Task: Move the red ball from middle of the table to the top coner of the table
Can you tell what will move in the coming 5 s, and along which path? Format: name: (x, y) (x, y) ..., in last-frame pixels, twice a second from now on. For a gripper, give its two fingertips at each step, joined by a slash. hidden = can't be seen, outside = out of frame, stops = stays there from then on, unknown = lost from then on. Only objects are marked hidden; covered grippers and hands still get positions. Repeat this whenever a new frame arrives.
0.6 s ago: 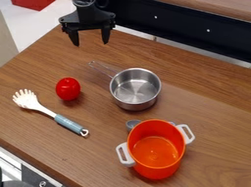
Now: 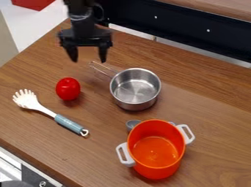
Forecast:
red ball: (68, 89) (68, 89) (68, 89) (68, 89) (69, 85) (72, 76) (118, 61) (181, 61) (211, 77) (214, 83) (213, 83)
black gripper: (75, 62)/(103, 62) (63, 69)/(92, 71) (52, 77)/(81, 79) (51, 87)/(80, 89) (55, 91)/(85, 92) (58, 83)/(88, 83) (103, 68)/(133, 65) (166, 69)/(194, 63) (196, 85)/(224, 81) (200, 89)/(227, 85) (200, 85)/(228, 79)

